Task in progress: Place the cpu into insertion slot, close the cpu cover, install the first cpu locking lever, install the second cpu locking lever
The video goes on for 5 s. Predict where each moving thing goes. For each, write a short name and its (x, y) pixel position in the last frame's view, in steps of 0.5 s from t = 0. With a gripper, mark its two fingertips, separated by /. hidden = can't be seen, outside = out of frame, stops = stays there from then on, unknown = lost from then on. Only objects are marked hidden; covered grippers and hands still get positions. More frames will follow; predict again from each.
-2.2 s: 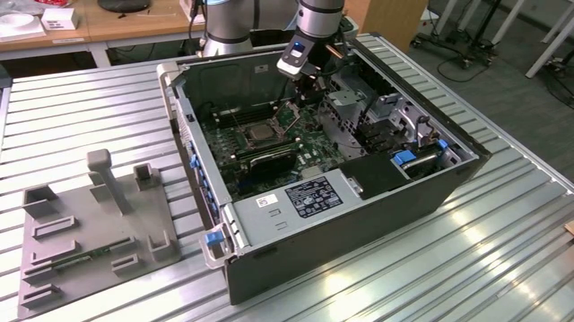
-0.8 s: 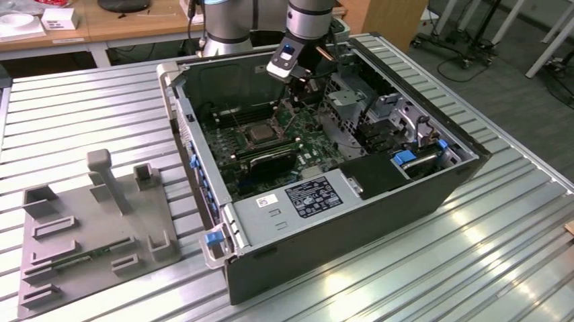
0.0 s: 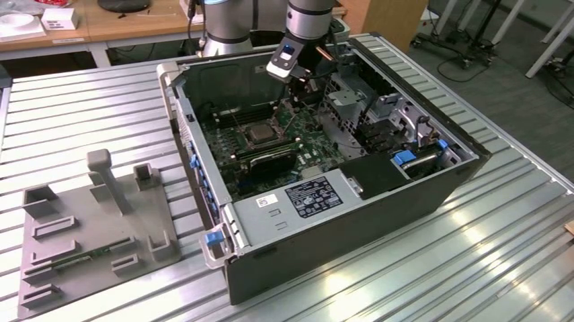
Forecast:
metal CPU socket cover: (283, 115) (283, 115) (282, 115) (280, 115) (277, 116) (274, 116) (263, 126) (261, 131) stops
gripper: (296, 108)/(295, 108) (295, 108)/(295, 108) (294, 109)/(294, 109) (290, 110)/(290, 109) (287, 111)/(287, 110) (283, 112)/(283, 111) (279, 112)/(279, 112) stops

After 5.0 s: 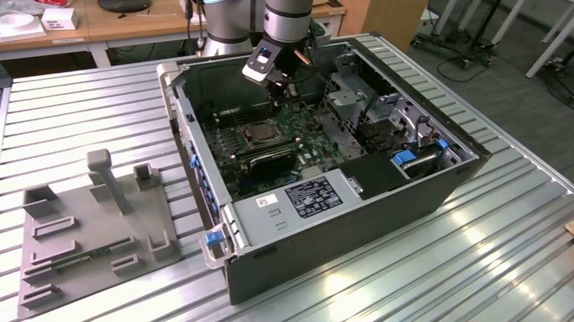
gripper: (277, 114)/(277, 113) (277, 114)/(277, 113) (277, 114)/(276, 113) (274, 114)/(274, 114) (274, 117)/(274, 116) (273, 118)/(273, 117) (270, 119)/(270, 119) stops

